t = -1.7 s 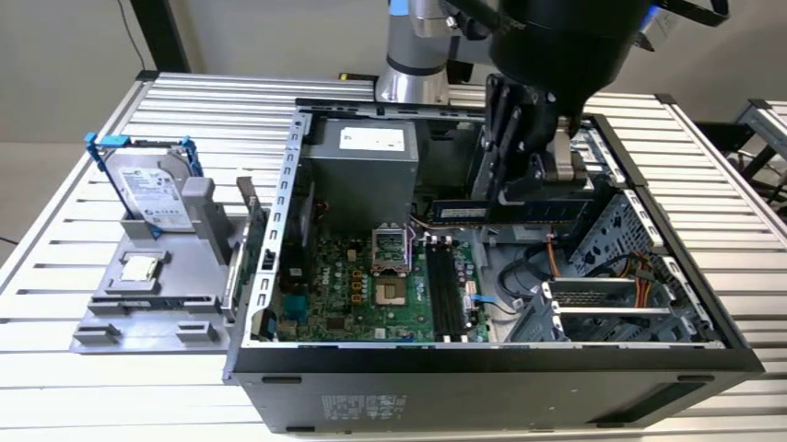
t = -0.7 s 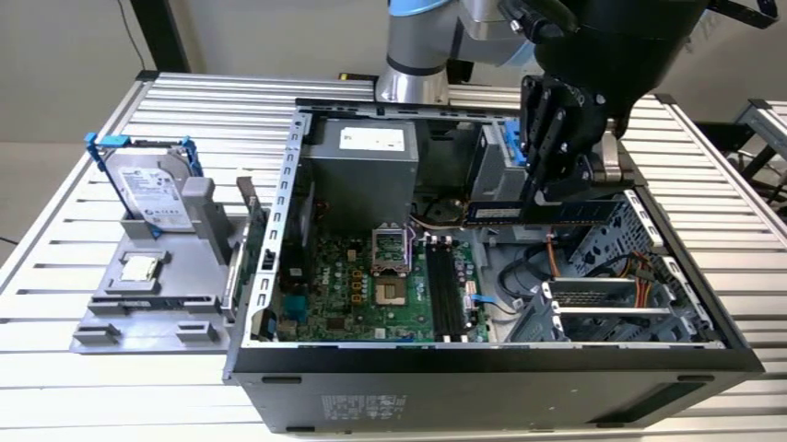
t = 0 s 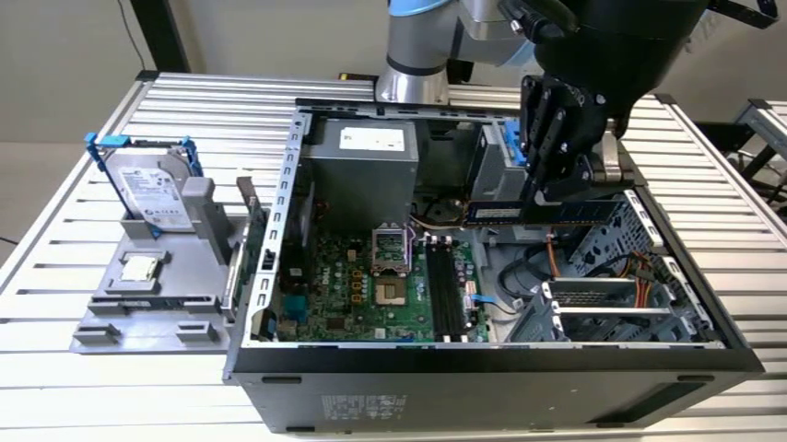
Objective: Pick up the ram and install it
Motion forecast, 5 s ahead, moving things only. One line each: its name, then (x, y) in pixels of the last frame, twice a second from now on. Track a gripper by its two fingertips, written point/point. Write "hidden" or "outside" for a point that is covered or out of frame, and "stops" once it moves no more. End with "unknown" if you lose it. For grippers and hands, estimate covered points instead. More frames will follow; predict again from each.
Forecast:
RAM stick: (541, 212) (542, 209) (541, 205) (538, 199) (534, 194) (531, 189) (528, 185) (524, 182) (520, 179) (515, 176) (512, 169)
gripper: (530, 214)/(530, 214) (530, 212)/(530, 212) (527, 207)/(527, 207) (525, 200)/(525, 200) (522, 194)/(522, 194) (519, 190)/(519, 190) (517, 186)/(517, 186) (513, 184)/(513, 184) (507, 182)/(507, 182) (503, 176)/(503, 176) (498, 167)/(498, 167)

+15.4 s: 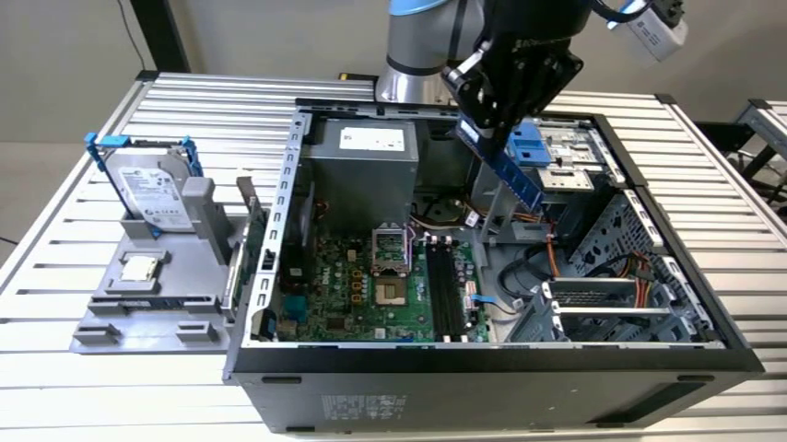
gripper: (489, 153)/(489, 153) (489, 153)/(489, 153) (488, 154)/(488, 154) (488, 154)/(488, 154) (488, 155)/(488, 155) (488, 155)/(488, 155) (488, 155)/(488, 155) (492, 155)/(492, 155) (498, 156)/(498, 156) (504, 158)/(504, 158) (505, 161)/(505, 161)

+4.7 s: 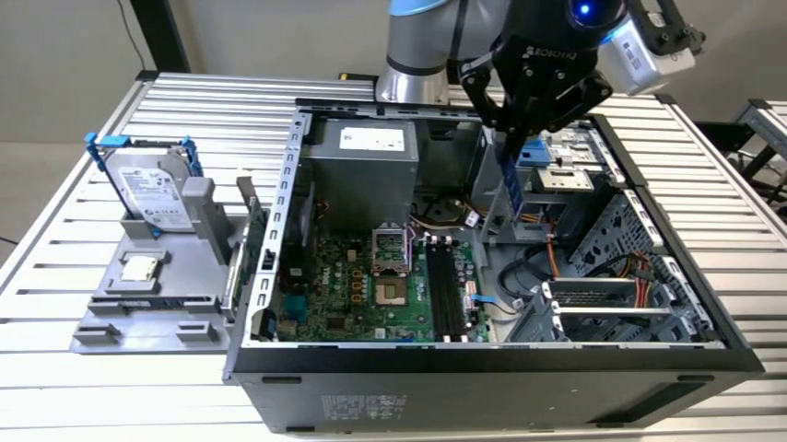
RAM stick: (507, 169) (507, 173) (506, 176) (505, 179) (505, 181) (504, 183) (503, 186) (500, 190) (498, 194) (496, 199) (494, 203)
gripper: (505, 159)/(505, 159) (505, 163)/(505, 163) (504, 166)/(504, 166) (502, 170)/(502, 170) (502, 172)/(502, 172) (501, 174)/(501, 174) (500, 177)/(500, 177) (498, 182)/(498, 182) (497, 186)/(497, 186) (495, 191)/(495, 191) (493, 194)/(493, 194)

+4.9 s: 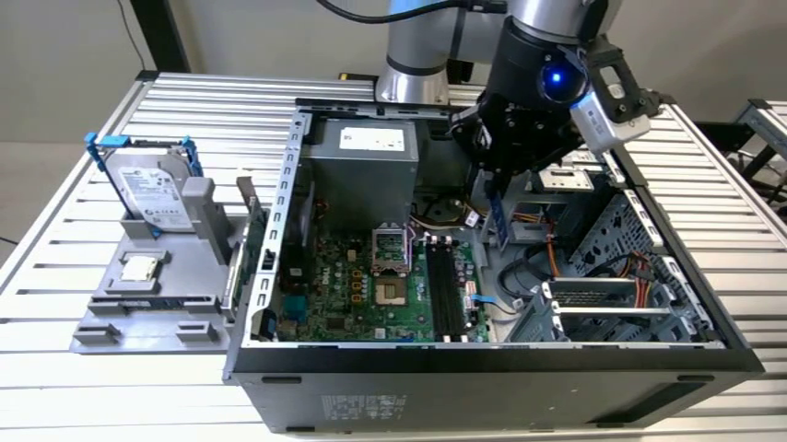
RAM stick: (494, 203) (493, 206) (492, 207) (492, 208) (491, 211) (489, 214) (487, 217) (486, 221) (484, 226) (483, 231) (482, 235)
gripper: (493, 194)/(493, 194) (492, 195)/(492, 195) (490, 196)/(490, 196) (489, 198)/(489, 198) (488, 200)/(488, 200) (487, 204)/(487, 204) (485, 207)/(485, 207) (484, 211)/(484, 211) (482, 215)/(482, 215) (481, 220)/(481, 220) (480, 226)/(480, 226)

